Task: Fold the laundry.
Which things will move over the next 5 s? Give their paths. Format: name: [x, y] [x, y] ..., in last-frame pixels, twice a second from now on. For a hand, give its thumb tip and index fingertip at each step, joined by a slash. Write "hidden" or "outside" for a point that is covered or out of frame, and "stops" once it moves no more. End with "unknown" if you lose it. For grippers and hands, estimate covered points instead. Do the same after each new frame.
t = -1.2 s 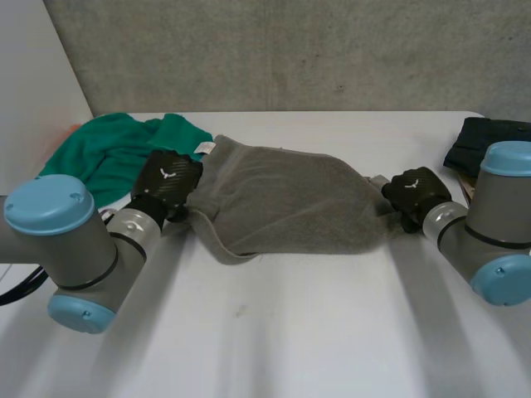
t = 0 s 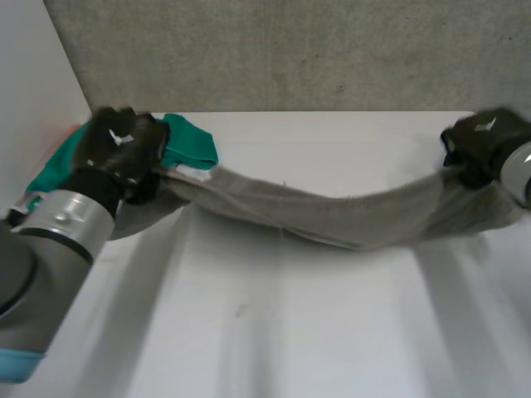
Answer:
grey towel: [315, 213] [289, 210] [263, 207] [245, 205] [260, 208] [274, 211] [286, 218] [282, 215] [288, 224] [301, 102] [292, 129]
left robot hand: [154, 178]/[161, 166] [154, 154]/[163, 141] [154, 129]/[165, 115] [155, 115]/[167, 102] [159, 145]/[168, 132] [163, 175]/[169, 163] [163, 199]/[168, 186] [145, 201]/[150, 190] [143, 170]/[149, 159] [119, 86]/[123, 72] [131, 160]/[136, 146]
right robot hand: [463, 176]/[451, 164] [432, 197]/[424, 184] [402, 217]/[397, 204] [379, 233]/[377, 219] [387, 226]/[382, 214] [395, 220]/[388, 208] [399, 240]/[389, 225] [414, 219]/[403, 205] [458, 185]/[444, 171] [474, 86]/[467, 70] [450, 156]/[444, 141]

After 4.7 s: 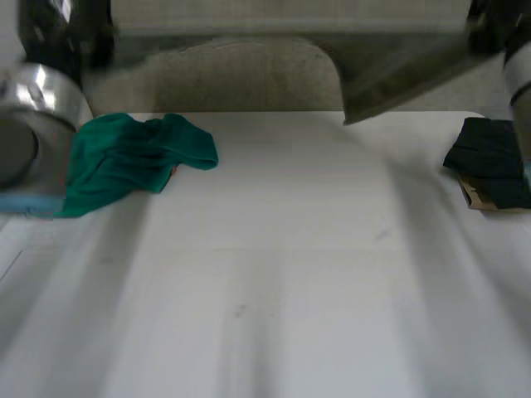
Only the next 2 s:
grey towel: [307, 40] [282, 188] [280, 189] [285, 194] [289, 198]
left robot hand: [106, 48]/[109, 32] [147, 234]/[154, 221] [146, 228]/[154, 208] [144, 239]/[154, 222] [142, 250]/[155, 236]
right robot hand: [476, 40]/[474, 23] [432, 233]/[425, 219] [444, 225]/[435, 211] [453, 235]/[443, 222] [462, 246]/[451, 233]

